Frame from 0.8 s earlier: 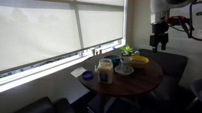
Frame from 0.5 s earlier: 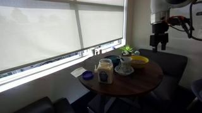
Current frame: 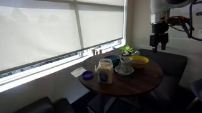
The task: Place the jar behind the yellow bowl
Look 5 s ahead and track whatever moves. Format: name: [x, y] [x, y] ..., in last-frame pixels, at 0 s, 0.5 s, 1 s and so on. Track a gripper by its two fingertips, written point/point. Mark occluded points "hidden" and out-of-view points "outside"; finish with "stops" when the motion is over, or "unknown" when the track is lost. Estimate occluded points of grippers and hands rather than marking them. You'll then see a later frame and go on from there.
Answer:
clear jar with dark label: [105, 71] [105, 71] [105, 71] [105, 71] [105, 71] [105, 71] [105, 71] [107, 71] [105, 66] [102, 59] [101, 56]
gripper: [163, 50]/[155, 52] [151, 48]/[143, 49] [128, 51]/[117, 50] [123, 61]/[112, 61] [123, 61]/[112, 61] [120, 63]/[109, 63] [117, 65]/[110, 65] [115, 65]/[113, 65] [112, 64]/[111, 65] [109, 52]/[107, 51] [109, 51]/[108, 51]

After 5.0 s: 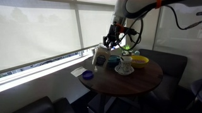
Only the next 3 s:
clear jar with dark label: [101, 56] [108, 45] [119, 40] [127, 47] [125, 50] [124, 52] [123, 53]
gripper: [109, 51]/[108, 51] [115, 42]/[114, 41] [126, 36]/[125, 36] [133, 42]/[132, 42] [131, 46]/[130, 46] [130, 47]/[129, 47] [129, 50]/[128, 49]

